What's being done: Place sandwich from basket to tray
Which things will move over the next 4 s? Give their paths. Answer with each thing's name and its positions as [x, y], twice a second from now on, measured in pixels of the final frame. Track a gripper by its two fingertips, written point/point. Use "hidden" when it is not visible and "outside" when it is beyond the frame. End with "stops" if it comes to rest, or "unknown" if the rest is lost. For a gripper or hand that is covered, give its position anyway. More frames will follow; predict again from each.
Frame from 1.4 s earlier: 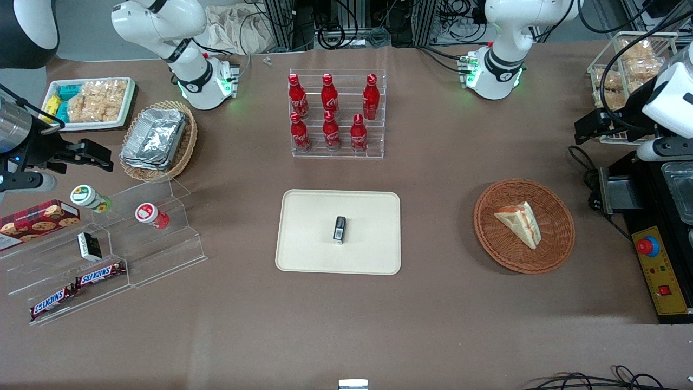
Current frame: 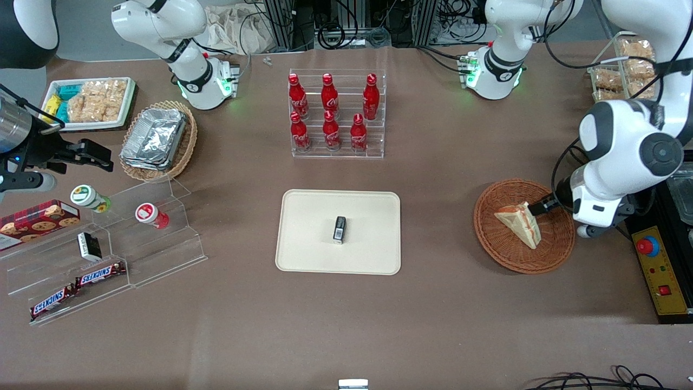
triangular sandwich: [521, 223] [521, 223] [521, 223] [535, 208] [465, 195] [400, 210] [387, 223] stops
gripper: [534, 214]/[560, 198] [523, 231]/[543, 213] [516, 231]/[530, 218] [533, 210]/[540, 204] [466, 193]/[473, 191] [398, 206]/[405, 206] [387, 221]/[393, 222] [383, 228]/[409, 230] [436, 215]/[472, 212]

